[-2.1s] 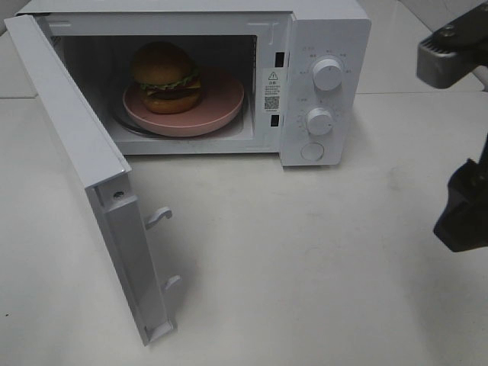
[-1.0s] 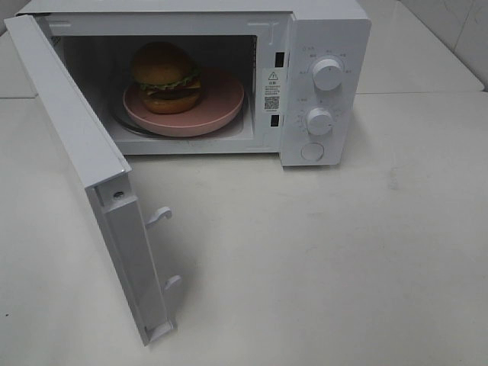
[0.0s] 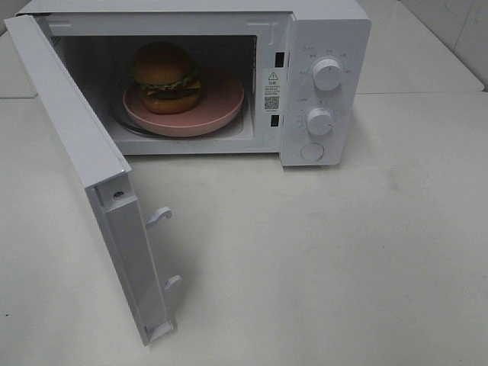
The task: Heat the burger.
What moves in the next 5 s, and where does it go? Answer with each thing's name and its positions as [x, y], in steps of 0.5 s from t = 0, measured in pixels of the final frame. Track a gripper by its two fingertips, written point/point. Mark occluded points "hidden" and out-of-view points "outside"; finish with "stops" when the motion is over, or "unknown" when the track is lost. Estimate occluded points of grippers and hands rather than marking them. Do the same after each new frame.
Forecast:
white microwave door: [91, 171] [91, 171] [91, 171] [91, 171] [91, 171] [91, 171] [91, 171] [91, 171] [91, 171] [95, 169] [120, 150]
left gripper: outside outside outside outside outside outside outside outside outside [45, 147]/[48, 153] [88, 134]/[91, 140]

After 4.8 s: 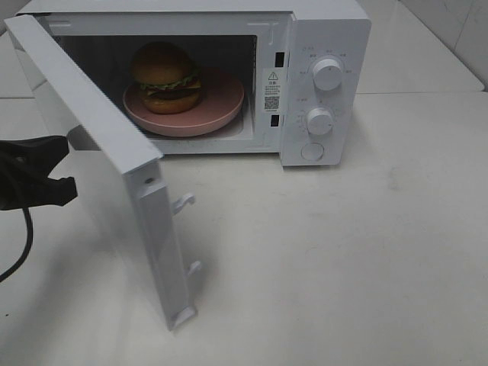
white microwave door: [105, 163] [143, 131] [156, 107] [156, 98] [156, 94] stops
left gripper: [64, 142]/[67, 148] [124, 122]/[127, 128] [177, 101]/[181, 107] [201, 92]/[205, 96] [214, 86]/[218, 90] [219, 82]/[224, 86] [216, 109]/[221, 112] [206, 158]/[212, 159] [197, 206]/[204, 205] [101, 194]/[108, 191] outside

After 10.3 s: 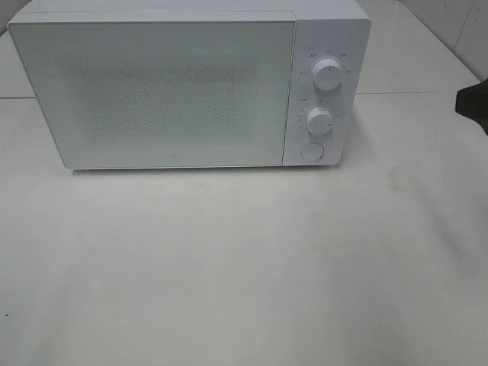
right gripper: [457, 102]/[486, 91] [421, 83]/[463, 68] [402, 81]/[442, 72] [367, 98]/[427, 98] [342, 119]/[410, 124] [313, 138]/[387, 142] [302, 137]/[373, 140] [300, 122]/[366, 126] [299, 115]/[359, 120] [299, 117]/[346, 121] [306, 117]/[333, 121]

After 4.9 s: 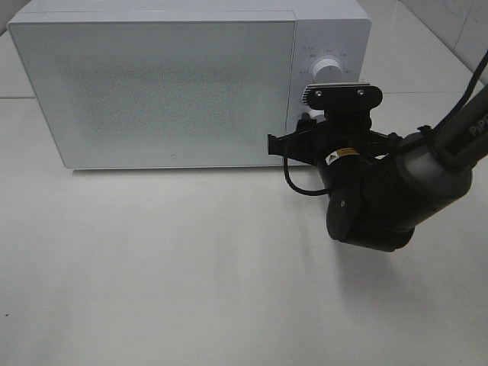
right gripper: [306, 117]/[333, 120] [306, 117]/[333, 121] [307, 115]/[333, 123] [310, 111]/[330, 128] [316, 109]/[325, 132] [321, 108]/[318, 134] [324, 108]/[315, 134] [326, 109]/[313, 133] [325, 108]/[313, 134] [327, 103]/[316, 141] [322, 106]/[323, 152]

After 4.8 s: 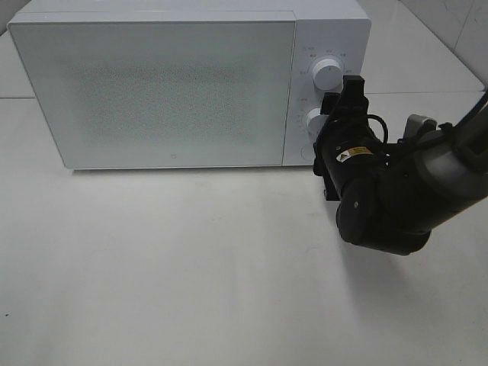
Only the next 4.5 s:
right gripper: [330, 98]/[320, 149] [311, 118]/[326, 157] [295, 149]/[322, 154] [299, 201]/[307, 157] [309, 256]/[345, 247] [358, 274]/[435, 287] outside outside outside outside

